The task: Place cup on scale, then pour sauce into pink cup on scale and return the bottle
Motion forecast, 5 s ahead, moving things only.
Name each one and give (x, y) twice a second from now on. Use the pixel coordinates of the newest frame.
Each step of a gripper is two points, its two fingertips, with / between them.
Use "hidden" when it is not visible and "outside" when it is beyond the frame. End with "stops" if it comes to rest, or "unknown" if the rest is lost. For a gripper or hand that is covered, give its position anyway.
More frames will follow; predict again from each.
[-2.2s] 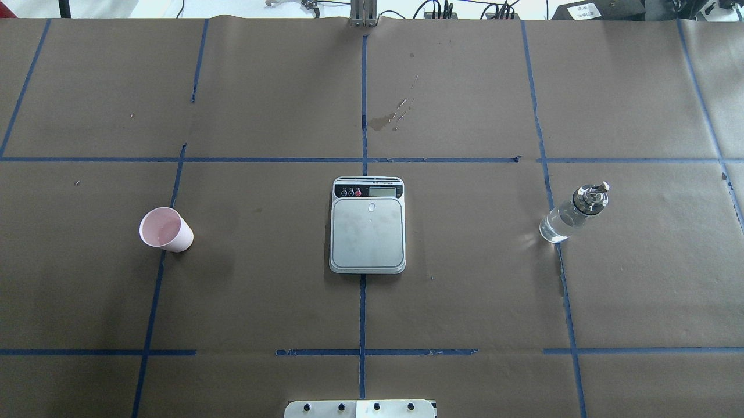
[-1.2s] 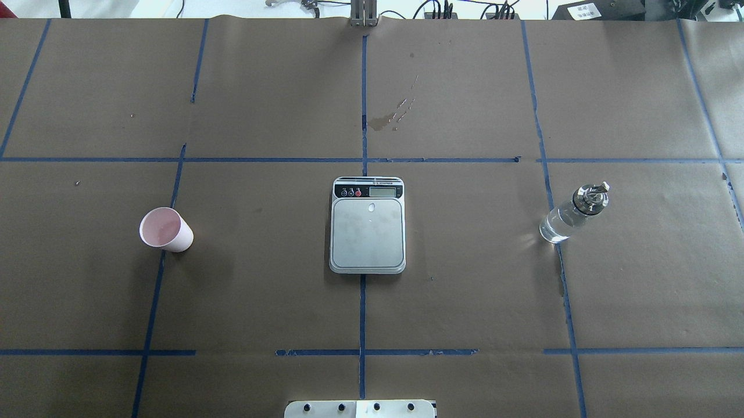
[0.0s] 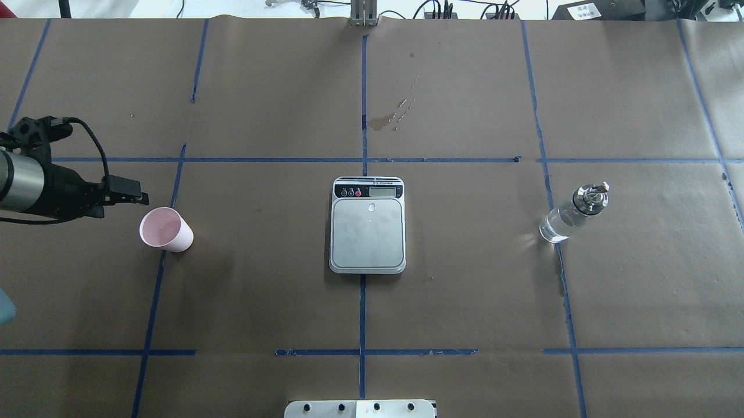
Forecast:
pink cup: (166, 230) (166, 230) (166, 230) (166, 230) (167, 230) (185, 219) (244, 201) (324, 198) (364, 216) (372, 225) (371, 226)
robot's left gripper: (103, 208)/(144, 197) (115, 225)/(157, 214) (117, 228)/(159, 217) (125, 234)/(164, 224) (139, 237)/(161, 232) (160, 229)/(161, 228) (217, 204)/(218, 203) (307, 203)/(308, 202) (350, 229)/(352, 228) stops

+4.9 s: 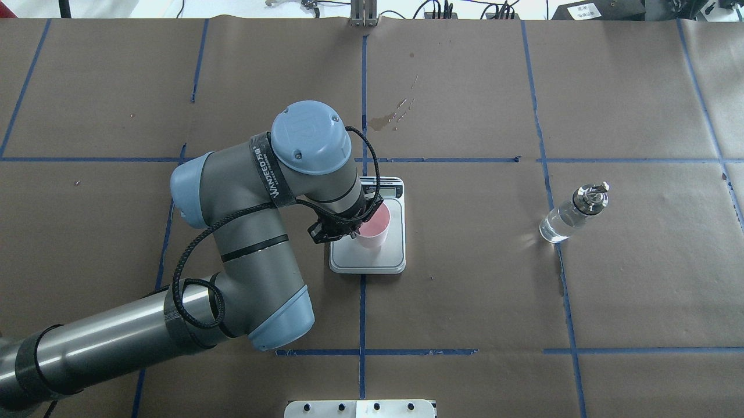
robot's left gripper: (353, 233)/(354, 232) (345, 237)/(363, 226) (338, 239)/(375, 218) (330, 224)/(375, 198) (286, 175)/(335, 150) (256, 153)/(305, 130) (181, 125)/(233, 111) (84, 112)/(138, 112) (11, 97)/(68, 106) (3, 95)/(61, 105) (3, 94)/(61, 104)
robot's right gripper: outside outside outside outside (723, 164)/outside (633, 209)/(687, 223) (592, 231)/(645, 240) (570, 219)/(620, 226) (550, 214)/(598, 218) (546, 212)/(594, 216) (543, 214)/(588, 217)

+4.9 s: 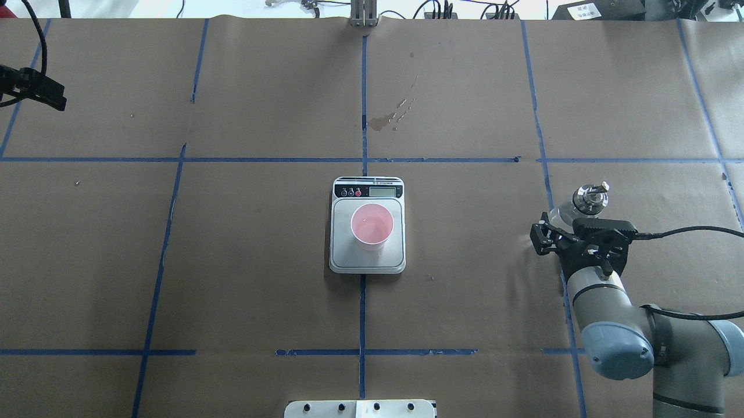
clear glass bottle with metal spout: (572, 214) (568, 207) (561, 200) (528, 196) (489, 191) (462, 182) (458, 176) (457, 172) (460, 168) (462, 169) (459, 179)
robot's left gripper: (3, 95)/(61, 104) (4, 94)/(61, 103) (3, 93)/(61, 103) outside/(41, 112) outside outside outside outside stops
robot's right gripper: (545, 214)/(591, 217) (543, 211)/(583, 214) (537, 202)/(570, 201) (507, 196)/(542, 188) (468, 189)/(501, 173) (454, 185)/(479, 163) (458, 180)/(472, 156) (466, 175)/(470, 150) (473, 169)/(470, 147) (476, 165)/(468, 143) (470, 172)/(468, 150)

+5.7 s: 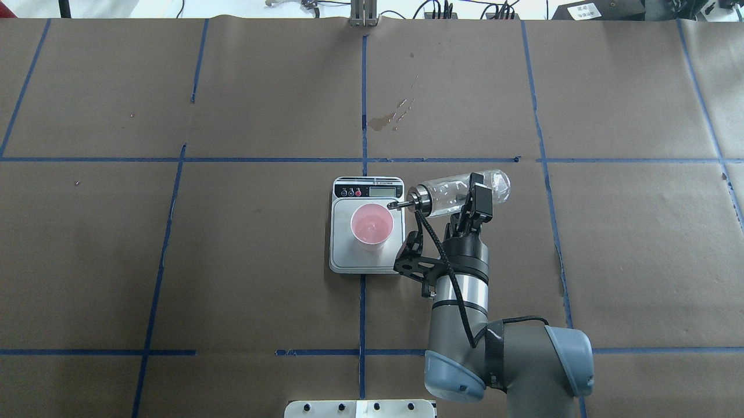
clear glass bottle with metal spout: (456, 193) (448, 203) (465, 198) (506, 178) (541, 168) (559, 175) (568, 185) (570, 194) (569, 197) (566, 206) (566, 206)
robot's right gripper: (462, 195)/(475, 175) (445, 207)/(470, 189) (451, 201)/(484, 187) (489, 178)/(524, 171) (519, 175)/(553, 174) (536, 183)/(569, 187) (547, 187)/(579, 192) (547, 194)/(579, 199) (546, 196)/(578, 201) (542, 196)/(583, 202) (540, 209)/(586, 215)

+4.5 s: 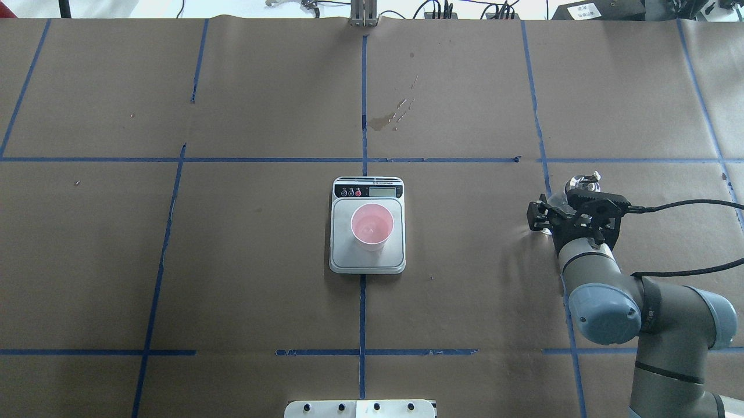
robot's right gripper: (543, 196)/(583, 202) (539, 207)/(585, 213) (547, 244)/(595, 248) (560, 292)/(615, 296) (609, 258)/(669, 256) (734, 185)/outside outside outside outside outside outside

